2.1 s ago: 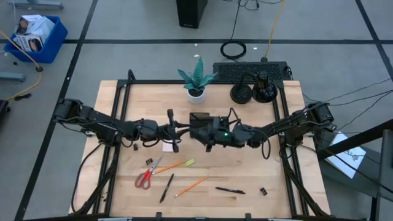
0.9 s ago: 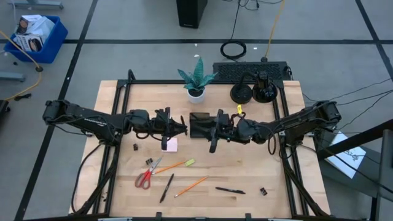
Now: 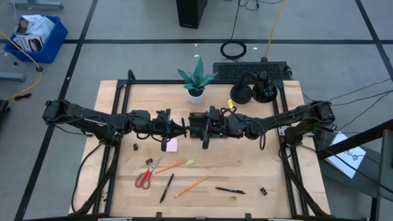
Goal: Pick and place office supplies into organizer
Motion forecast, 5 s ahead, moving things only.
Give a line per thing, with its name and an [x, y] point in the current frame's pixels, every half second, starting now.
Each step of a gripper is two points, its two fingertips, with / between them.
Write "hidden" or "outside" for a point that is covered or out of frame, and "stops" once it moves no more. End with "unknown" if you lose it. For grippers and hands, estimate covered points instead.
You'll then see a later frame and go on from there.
black pen: [184, 127] [184, 127] [184, 127] [184, 125] [184, 121] [186, 117] [193, 116] [200, 115] [202, 115] [198, 118] [198, 118]
robot's left gripper: [187, 130]/[187, 131] [187, 130]/[187, 131] [187, 130]/[187, 131] [187, 130]/[187, 131] [187, 123]/[187, 126] [182, 120]/[184, 128] [181, 124]/[183, 132] [183, 119]/[183, 127] [181, 117]/[182, 125] stops
robot's right gripper: [186, 126]/[188, 118] [184, 128]/[186, 120] [181, 123]/[183, 116] [182, 120]/[182, 119] [182, 114]/[183, 114] [184, 110]/[184, 109] [191, 103]/[192, 103] [200, 105]/[201, 104] [201, 107]/[202, 105] [198, 101]/[199, 100] [197, 129]/[197, 127]

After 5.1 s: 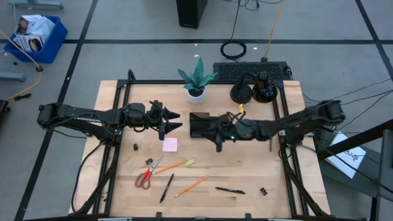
robot's right gripper: [200, 133]/[201, 132] [233, 171]/[233, 169] [245, 192]/[246, 187] [243, 201]/[244, 195] [243, 195]/[245, 189] [243, 196]/[244, 189] [240, 199]/[241, 192] [242, 196]/[242, 190] [240, 197]/[239, 192] [238, 192]/[238, 191] [231, 188]/[232, 187]

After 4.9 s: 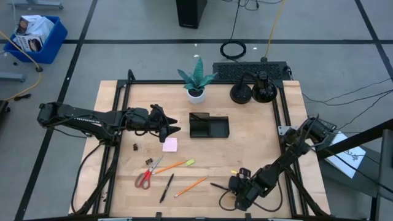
black pen: [225, 188] [219, 182] [219, 183] [219, 183] [217, 180] [214, 176] [209, 169] [205, 153] [207, 132] [204, 135] [199, 157]
robot's left gripper: [179, 122]/[181, 129] [179, 124]/[181, 131] [179, 125]/[181, 132] [178, 126]/[180, 133] [178, 126]/[180, 133] [177, 126]/[180, 133] [177, 126]/[180, 134] [176, 125]/[179, 132] [172, 109]/[176, 113] [159, 90]/[162, 92] [164, 98]/[167, 103]
robot's right gripper: [233, 189]/[233, 188] [228, 185]/[229, 184] [228, 186]/[229, 183] [227, 184]/[227, 177] [227, 182]/[227, 178] [223, 177]/[223, 176] [217, 173]/[217, 172] [210, 160]/[211, 159] [217, 136]/[217, 136] [216, 136]/[216, 136] [217, 148]/[217, 148]

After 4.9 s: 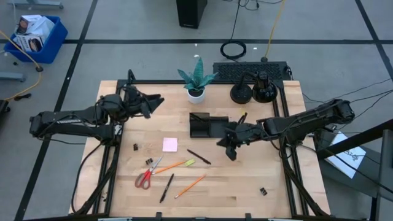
robot's left gripper: [162, 95]/[165, 98] [182, 122]/[184, 131] [197, 137]/[198, 145] [207, 150]/[206, 158] [204, 155]/[202, 161] [202, 157]/[199, 163] [204, 153]/[201, 159] [206, 149]/[203, 155] [206, 153]/[203, 159] [204, 155]/[203, 157] [205, 154]/[204, 155]
robot's right gripper: [217, 144]/[217, 144] [228, 153]/[228, 152] [238, 168]/[238, 168] [240, 172]/[240, 172] [239, 170]/[239, 170] [237, 170]/[237, 170] [234, 168]/[234, 167] [234, 167]/[234, 166] stops

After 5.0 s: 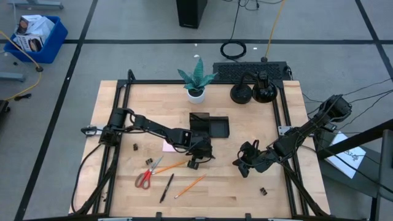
black pen: [203, 152] [203, 150] [205, 149] [207, 146] [212, 142] [213, 143] [214, 144] [213, 145] [213, 145] [216, 147] [221, 151]
robot's left gripper: [205, 154]/[204, 155] [207, 154]/[207, 154] [208, 152]/[208, 152] [211, 150]/[211, 150] [216, 142]/[216, 143] [218, 143]/[218, 144] [219, 146]/[219, 146] stops
robot's right gripper: [233, 164]/[233, 164] [232, 162]/[232, 162] [231, 160]/[232, 159] [230, 155]/[231, 154] [227, 153]/[230, 150] [220, 152]/[225, 145] [217, 148]/[222, 141] [218, 150]/[222, 142] [218, 151]/[221, 144] [218, 150]/[220, 147] [217, 146]/[217, 145]

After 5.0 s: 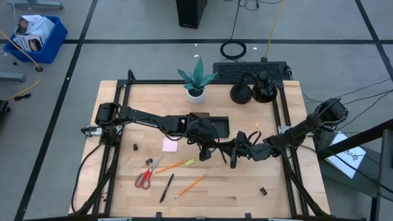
black pen: [221, 151] [221, 150] [220, 147] [218, 143] [215, 129] [211, 116] [206, 111] [201, 115] [199, 118] stops
robot's left gripper: [219, 146]/[219, 146] [219, 145]/[219, 145] [213, 141]/[214, 141] [206, 127]/[206, 127] [179, 110]/[180, 111] [168, 106]/[169, 106] [169, 107]/[169, 107] [169, 108]/[169, 108] [169, 108]/[169, 109] [169, 109]/[170, 110] [170, 111]/[170, 112]
robot's right gripper: [217, 146]/[217, 145] [216, 144]/[216, 143] [216, 143]/[216, 142] [215, 137]/[215, 136] [213, 122]/[213, 121] [210, 105]/[210, 104] [203, 100]/[203, 99] [197, 105]/[198, 104] [197, 105]/[200, 100] [202, 121]/[204, 116] [219, 167]/[220, 163]

